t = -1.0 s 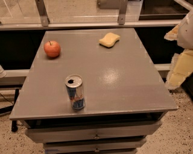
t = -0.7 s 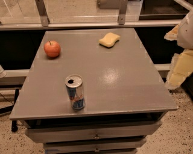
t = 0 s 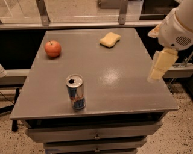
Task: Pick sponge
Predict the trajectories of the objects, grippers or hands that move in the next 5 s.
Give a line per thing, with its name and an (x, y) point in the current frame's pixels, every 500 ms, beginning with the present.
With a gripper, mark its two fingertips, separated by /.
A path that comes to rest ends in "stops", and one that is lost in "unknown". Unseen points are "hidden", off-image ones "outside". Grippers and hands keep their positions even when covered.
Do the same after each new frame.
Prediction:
yellow sponge: (109, 40) (109, 40) (109, 40) (109, 40) (109, 40) (109, 40) (109, 40) (110, 38) (111, 37) (113, 37) (115, 35)
robot gripper with yellow fingers: (152, 81)/(148, 35) (131, 70)/(134, 33) (117, 59)/(125, 29) (108, 51)/(120, 27) (103, 45)/(118, 24) (104, 45)/(118, 25) (105, 46)/(117, 27) (108, 43)/(112, 32) (109, 40)/(111, 34) (111, 40)/(112, 34) (114, 36)/(115, 31)

